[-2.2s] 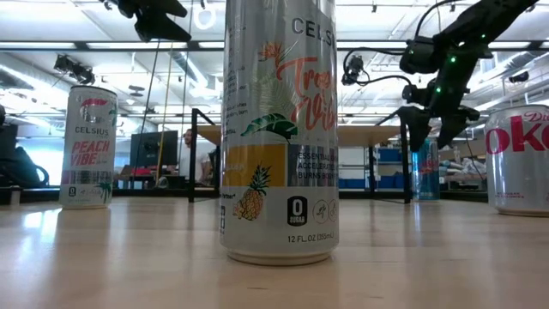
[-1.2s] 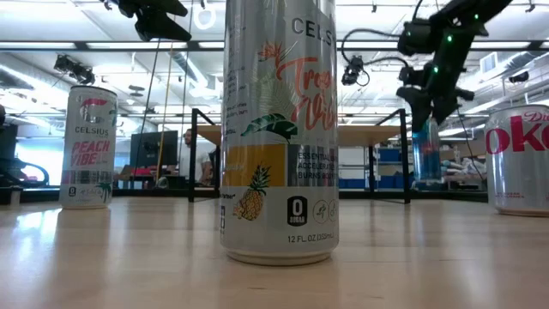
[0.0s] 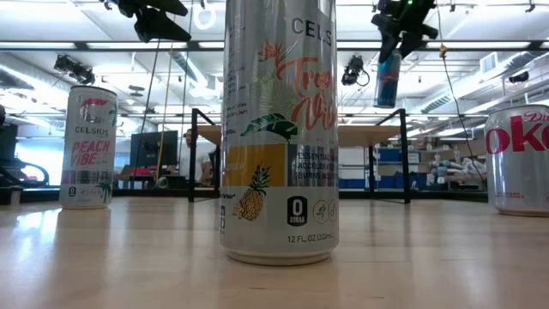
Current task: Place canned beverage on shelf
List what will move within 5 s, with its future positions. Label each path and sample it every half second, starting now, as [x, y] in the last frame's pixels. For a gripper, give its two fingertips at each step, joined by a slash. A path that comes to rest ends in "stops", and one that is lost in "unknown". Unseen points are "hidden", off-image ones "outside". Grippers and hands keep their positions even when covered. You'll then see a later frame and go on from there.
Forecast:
blue energy drink can: [387, 80] [370, 91] [356, 101] stops
robot's right gripper: [380, 60]/[393, 62] [357, 71]/[369, 73] [350, 82]/[360, 84] [351, 84]/[361, 87] [349, 86]/[359, 89] [348, 85]/[359, 89] [343, 75]/[356, 80] [345, 60]/[358, 66] [348, 61]/[361, 66] [367, 64]/[381, 65] [378, 36]/[391, 55]

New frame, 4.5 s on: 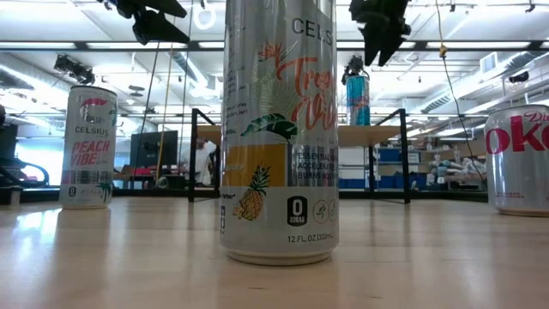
silver Diet Coke can: [523, 160] [523, 160] [523, 160] [523, 160] [523, 160] [523, 160] [523, 160] [523, 160] [523, 160] [520, 160] [515, 148]
robot's left gripper: [188, 41]/[185, 18] [187, 42]/[184, 19] [187, 43]/[184, 19] [183, 48]/[180, 25] [181, 44]/[174, 18] [180, 45]/[172, 19] [176, 50]/[166, 25] stops
robot's right gripper: [367, 64]/[381, 65] [378, 36]/[391, 55] [396, 22]/[416, 45] [425, 39]/[454, 57] [462, 48]/[499, 60] [479, 45]/[519, 56] [508, 76]/outside [524, 96]/outside [507, 120]/outside [508, 131]/[547, 129] [514, 129]/[543, 128]

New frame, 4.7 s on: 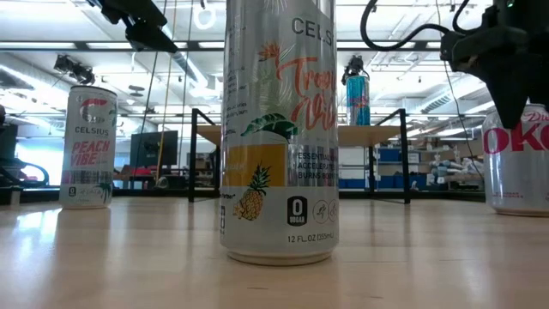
silver Diet Coke can: [521, 160] [511, 140] [453, 105] [384, 84] [347, 83] [324, 89] [318, 97] hidden hidden hidden hidden
robot's right gripper: [511, 130]/[545, 129] [508, 116]/[536, 117] [445, 68]/[469, 78] [382, 52]/[399, 65] [340, 50]/[352, 60] [331, 66]/[341, 71] [323, 72]/[332, 76] [325, 80]/[334, 84] [324, 80]/[334, 85] [321, 77]/[331, 85] [319, 70]/[329, 78]

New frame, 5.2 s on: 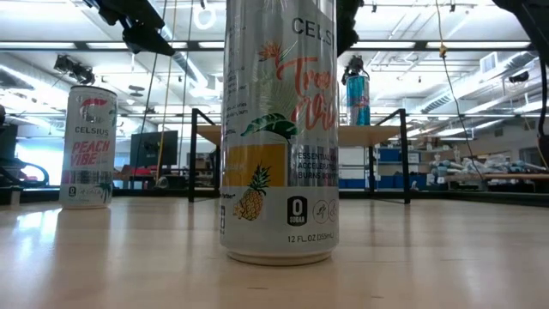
robot's left gripper: [173, 53]/[163, 29] [171, 55]/[162, 30] [171, 55]/[162, 30] [171, 55]/[162, 30] [171, 55]/[162, 30] [171, 55]/[162, 30] [169, 61]/[166, 36] [141, 82]/[149, 56] [114, 90]/[126, 66] [102, 96]/[115, 74] [95, 102]/[106, 82]
robot's right gripper: [316, 55]/[327, 64] [321, 53]/[329, 63] [327, 71]/[331, 75] [325, 81]/[328, 84] [324, 83]/[327, 86] [321, 76]/[324, 79] [316, 58]/[319, 62] [316, 58]/[318, 62] [316, 57]/[317, 61] [312, 56]/[313, 60] [310, 56]/[312, 60]

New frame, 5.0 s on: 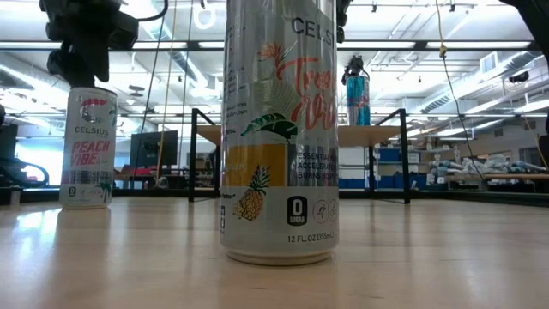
white Celsius Peach Vibe can: [88, 147] [88, 147] [88, 147] [91, 147] [95, 147] [95, 147] [95, 147] [95, 147] [111, 132] [151, 97] [197, 66]
robot's left gripper: [95, 102]/[106, 82] [95, 110]/[106, 95] [93, 108]/[99, 92] [92, 108]/[100, 92] [107, 105]/[114, 88] [106, 117]/[111, 105] [108, 118]/[112, 106] [105, 121]/[107, 112] [114, 112]/[117, 103] [154, 69]/[161, 55] [193, 45]/[200, 33]

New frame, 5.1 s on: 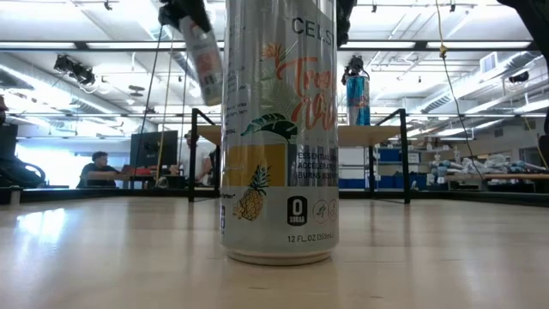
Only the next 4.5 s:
white Celsius Peach Vibe can: [206, 60] [238, 66] [238, 85] [239, 92] [238, 92] [238, 92] hidden hidden hidden hidden
robot's left gripper: [201, 43]/[207, 31] [232, 42]/[238, 34] [229, 67]/[236, 61] [231, 72]/[238, 63] [231, 73]/[238, 64] [229, 74]/[236, 64] [231, 70]/[240, 59] [221, 48]/[228, 36] [214, 40]/[222, 27] [214, 40]/[222, 27]
robot's right gripper: [316, 64]/[318, 66] [323, 47]/[325, 50] [330, 46]/[332, 49] [330, 47]/[332, 49] [330, 47]/[333, 49] [330, 47]/[332, 49] [330, 47]/[332, 49] [307, 32]/[309, 37] [297, 24]/[300, 29] [306, 39]/[310, 44]

